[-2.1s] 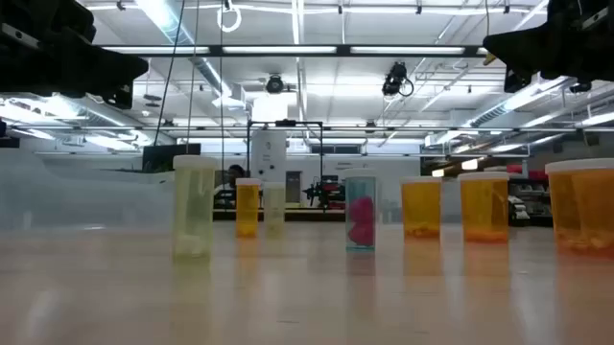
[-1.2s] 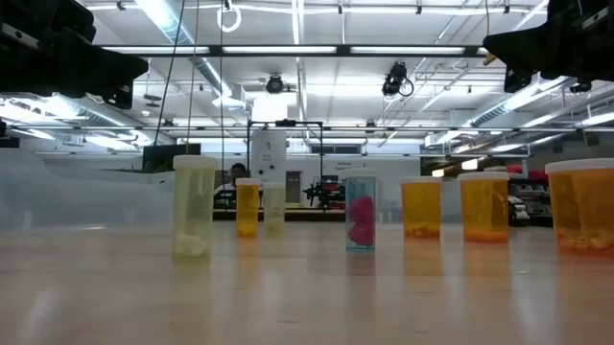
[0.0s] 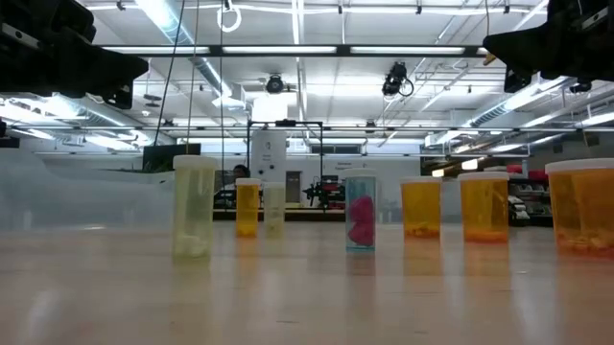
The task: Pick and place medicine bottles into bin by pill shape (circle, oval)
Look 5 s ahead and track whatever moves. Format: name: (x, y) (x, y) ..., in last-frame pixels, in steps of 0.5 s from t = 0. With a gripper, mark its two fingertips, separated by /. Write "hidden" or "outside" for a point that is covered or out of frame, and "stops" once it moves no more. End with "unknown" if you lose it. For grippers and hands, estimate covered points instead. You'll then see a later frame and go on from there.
robot's right gripper: (482, 44)/(482, 44) (479, 40)/(479, 40) (480, 24)/(480, 24) (465, 53)/(465, 53) (452, 99)/(452, 99) (432, 113)/(432, 116) (425, 123)/(426, 135) (431, 135)/(430, 146) (427, 143)/(418, 153) (428, 173)/(415, 172) (421, 183)/(408, 180)

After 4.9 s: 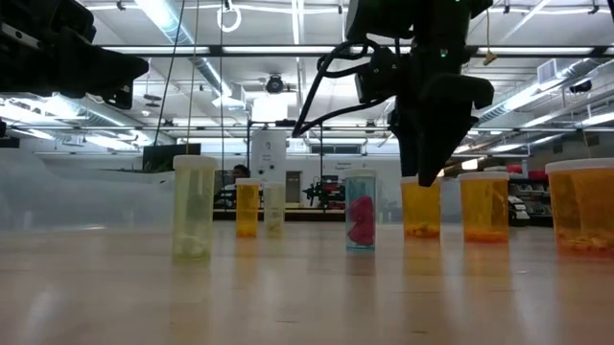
orange pill bottle with white cap: (421, 207) (421, 207) (421, 207) (421, 195) (417, 155) (425, 164) (433, 173) (455, 198) (460, 204) stops
robot's right gripper: (422, 183)/(409, 180) (422, 192)/(410, 190) (420, 200)/(411, 198) (420, 188)/(412, 187) (413, 150)/(412, 151) (419, 158)/(421, 158) (426, 172)/(432, 171) (454, 195)/(461, 192) (448, 191)/(455, 187) (416, 167)/(421, 165) (405, 149)/(404, 154)

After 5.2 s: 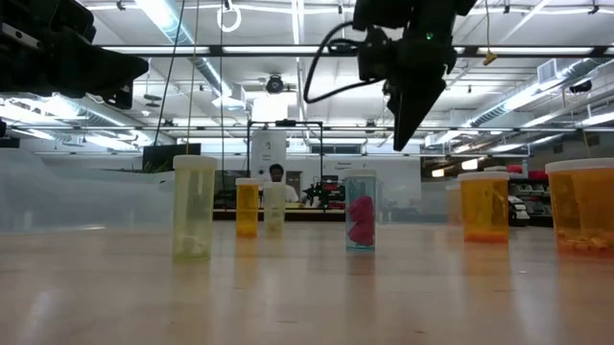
orange pill bottle with white cap: (485, 207) (485, 207) (485, 207) (485, 207) (483, 204) (463, 187) (430, 174) (415, 184) (403, 195) (406, 205) (406, 205)
robot's right gripper: (402, 139)/(399, 147) (432, 138)/(420, 149) (448, 147)/(430, 158) (473, 189)/(454, 193) (474, 191)/(461, 193) (449, 170)/(439, 172) (413, 145)/(407, 146) (399, 155)/(398, 154) (393, 182)/(394, 181) (395, 184)/(397, 182) (389, 165)/(392, 164)

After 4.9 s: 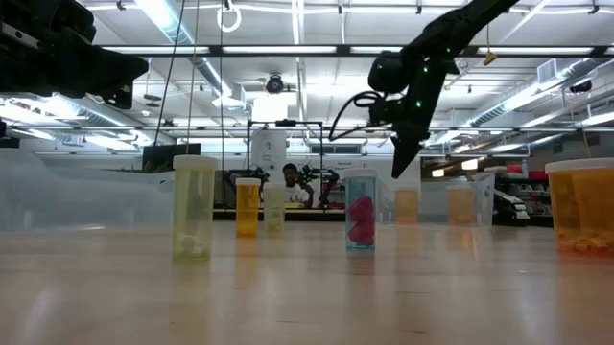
orange pill bottle with white cap: (587, 207) (587, 207) (587, 207) (587, 207) (587, 207) (587, 207) (537, 188) (467, 162) (454, 162) (460, 173) (463, 195)
robot's right gripper: (393, 174)/(396, 172) (372, 127)/(371, 132) (440, 114)/(417, 132) (526, 115)/(479, 141) (575, 150)/(507, 164) outside/(547, 200) (574, 180)/(528, 184) (467, 151)/(448, 146) (458, 157)/(446, 150) (463, 166)/(457, 162) (463, 188)/(461, 184)

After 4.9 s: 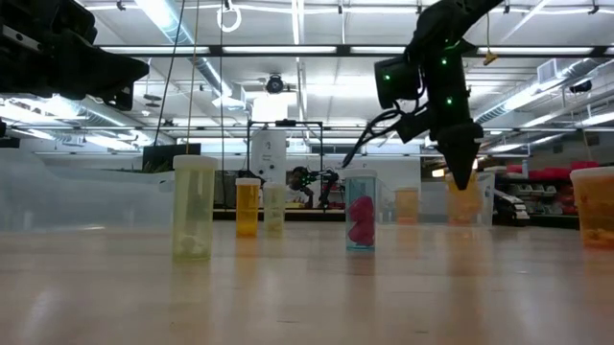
orange pill bottle with white cap: (602, 208) (602, 208) (602, 208) (602, 208) (602, 208) (603, 208) (608, 208) (602, 202) (557, 186) (478, 166) (413, 155)
robot's right gripper: (462, 187)/(460, 182) (464, 188)/(463, 184) (464, 168)/(462, 162) (470, 154)/(462, 162) (530, 159)/(514, 166) (559, 178)/(552, 178) outside outside (536, 145)/(538, 153) (448, 123)/(456, 132) (411, 139)/(420, 144)

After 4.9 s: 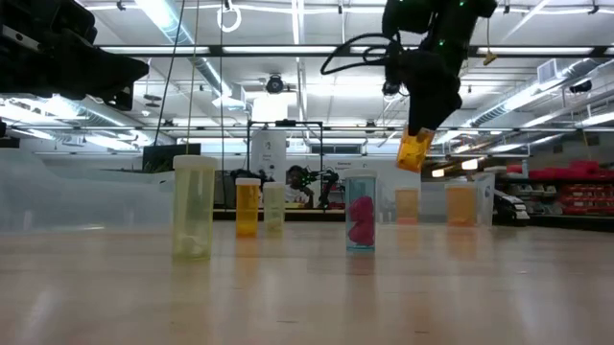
orange pill bottle with white cap: (414, 149) (410, 179) (405, 188) (408, 197) (406, 205) stops
robot's left gripper: (147, 71)/(145, 69) (147, 71)/(144, 69) (147, 71)/(144, 69) (147, 71)/(145, 69) (147, 71)/(144, 69) (147, 71)/(144, 69) (147, 71)/(144, 69) (147, 71)/(144, 69) (147, 71)/(144, 69) (147, 71)/(144, 69) (148, 57)/(145, 55)
robot's right gripper: (412, 134)/(421, 140) (405, 169)/(413, 171) (400, 172)/(408, 176) (402, 182)/(411, 186) (402, 182)/(411, 187) (412, 128)/(419, 135) (433, 94)/(439, 111) (465, 52)/(457, 77) (485, 74)/(470, 95) (492, 96)/(476, 116) (492, 96)/(476, 116)

